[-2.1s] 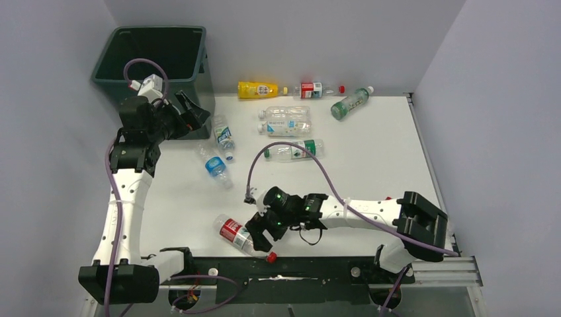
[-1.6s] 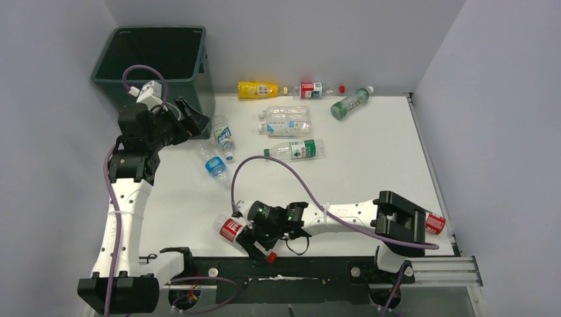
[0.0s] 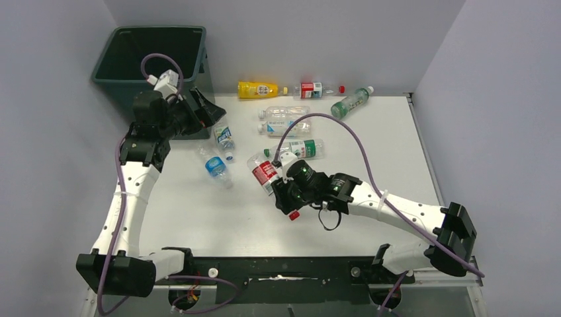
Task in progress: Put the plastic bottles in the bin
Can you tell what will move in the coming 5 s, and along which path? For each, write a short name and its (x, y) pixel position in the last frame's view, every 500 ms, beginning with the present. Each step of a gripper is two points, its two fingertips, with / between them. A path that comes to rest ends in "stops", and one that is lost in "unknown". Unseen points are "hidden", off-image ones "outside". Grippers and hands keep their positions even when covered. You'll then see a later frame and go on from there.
clear bottle with red label and red cap: (271, 182) (287, 156) (284, 153) (282, 155) (279, 155) (264, 134) (222, 83) (173, 50) (161, 47) (160, 51) hidden
robot's left gripper: (205, 119)/(225, 111) (251, 147)/(268, 140) (269, 149)/(286, 142) (273, 150)/(284, 145) (270, 151)/(282, 147) (260, 132)/(273, 129) (213, 75)/(227, 70) (155, 39)/(170, 32) (137, 37)/(153, 29) (134, 30)/(149, 23) (141, 48)/(162, 37)
robot's right gripper: (279, 204)/(289, 197) (290, 180)/(301, 175) (284, 177)/(294, 171) (282, 180)/(292, 174) (281, 183)/(301, 171) (288, 188)/(309, 176) (290, 194)/(311, 183) (290, 196)/(310, 186) (287, 198)/(307, 188) (287, 197)/(308, 188) (293, 194)/(316, 187)

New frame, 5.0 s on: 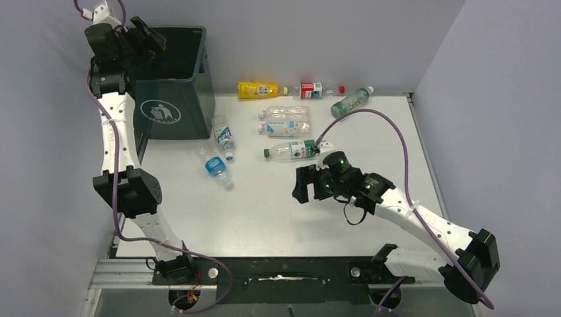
clear bottle with red label and red cap: hidden (418, 216) (418, 216) (418, 216) (418, 216) (417, 215) (413, 209) (393, 195) (363, 176) (334, 163) (318, 157)
robot's left gripper: (142, 50)/(162, 38) (195, 80)/(216, 74) (243, 128)/(263, 126) (246, 131)/(265, 130) (252, 136)/(271, 135) (256, 140)/(275, 139) (266, 148)/(285, 148) (279, 153)/(298, 155) (293, 158)/(309, 161) (298, 160)/(314, 163) (301, 164)/(317, 168)
robot's right gripper: (294, 193)/(317, 186) (334, 175)/(361, 182) (383, 179)/(401, 202) (421, 190)/(428, 216) (433, 203)/(436, 229) (426, 207)/(431, 231) (419, 208)/(425, 224) (394, 182)/(404, 194) (358, 164)/(371, 172) (329, 155)/(340, 162) (311, 148)/(322, 154)

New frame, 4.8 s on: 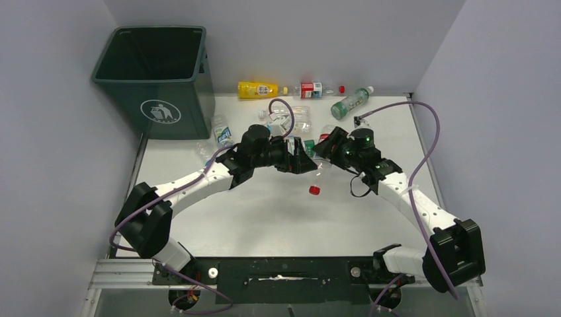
clear bottle with red label and red cap: (323, 158) (310, 156) (307, 157) (304, 154) (276, 122) (222, 73) (171, 51) (162, 60) (180, 77) hidden hidden
robot's left gripper: (301, 163)/(317, 166) (301, 167)/(317, 170) (303, 168)/(315, 171) (300, 166)/(311, 169) (273, 141)/(285, 142) (223, 86)/(235, 85) (167, 52)/(177, 47) (146, 62)/(160, 50) (153, 57)/(172, 47) (206, 95)/(227, 90) (213, 116)/(234, 112)
robot's right gripper: (314, 149)/(326, 155) (300, 147)/(311, 152) (295, 148)/(307, 153) (293, 145)/(311, 152) (319, 139)/(337, 148) (319, 151)/(337, 160) (318, 156)/(336, 165) (316, 157)/(334, 166) (312, 155)/(330, 164) (309, 143)/(327, 156) (309, 138)/(326, 155)

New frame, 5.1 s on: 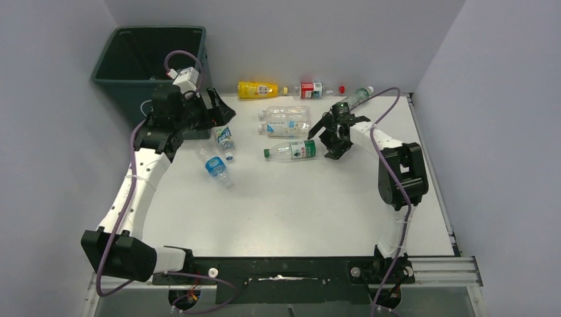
clear bottle with green label and green cap: (295, 150) (295, 157) (290, 161) (284, 165) (282, 164) (284, 164) (296, 149) (287, 147) (280, 148) (271, 141) (233, 103)
robot's left gripper: (213, 116)/(234, 112) (220, 121)/(241, 118) (234, 135)/(255, 134) (235, 137)/(256, 136) (234, 138)/(255, 137) (239, 142)/(259, 140) (254, 143)/(271, 138) (273, 146)/(286, 140) (275, 146)/(287, 140) (273, 143)/(282, 139) (243, 96)/(252, 92)
robot's right gripper: (309, 139)/(325, 156) (308, 144)/(325, 160) (307, 157)/(328, 167) (288, 164)/(311, 160) (277, 183)/(298, 174) (285, 183)/(300, 178) (293, 172)/(309, 167) (286, 170)/(302, 164) (276, 175)/(291, 167) (274, 175)/(296, 164) (283, 171)/(308, 161)

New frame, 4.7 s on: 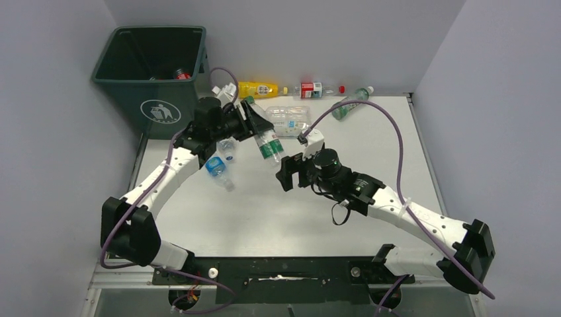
clear bottle with green label and green cap: (265, 132) (206, 79) (168, 48) (162, 51) (156, 64) (151, 77) (146, 81) stops
clear bottle with bright blue label: (215, 166) (215, 166) (215, 166) (215, 166) (215, 166) (215, 166) (215, 166) (215, 166) (214, 165) (212, 165) (239, 169)
robot's left gripper: (263, 129)/(272, 125) (211, 69)/(220, 64) (153, 32)/(161, 25) (143, 40)/(159, 28) (149, 56)/(167, 44) (196, 117)/(216, 108) (198, 143)/(219, 133) (190, 142)/(211, 132) stops
robot's right gripper: (277, 174)/(301, 163) (284, 174)/(309, 164) (284, 181)/(308, 172) (283, 186)/(307, 177) (281, 188)/(305, 179) (278, 192)/(300, 182) (253, 187)/(268, 177) (233, 184)/(245, 174) (224, 187)/(234, 176) (222, 187)/(228, 180) (248, 197)/(254, 191)

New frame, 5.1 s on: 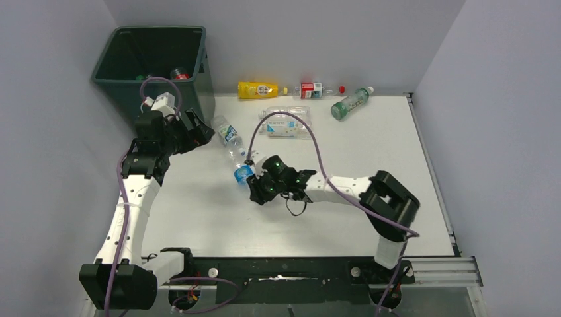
clear bottle with bright blue label: (242, 170) (283, 158) (298, 152) (297, 148) (282, 152) (274, 154) (261, 136) (224, 88) (180, 46) (170, 50) (180, 70)
robot's left gripper: (192, 138)/(213, 131) (207, 141)/(226, 133) (229, 145)/(247, 137) (261, 163)/(273, 153) (266, 160)/(279, 151) (269, 158)/(280, 151) (263, 144)/(271, 139) (229, 87)/(237, 82) (164, 40)/(170, 32) (146, 35)/(156, 27) (140, 51)/(159, 38)
robot's right gripper: (252, 197)/(258, 192) (290, 197)/(298, 192) (300, 191)/(309, 187) (297, 186)/(306, 182) (285, 190)/(293, 185) (281, 191)/(289, 186) (274, 194)/(294, 180) (280, 195)/(303, 181) (279, 201)/(302, 188) (277, 204)/(300, 191) (274, 205)/(296, 192)

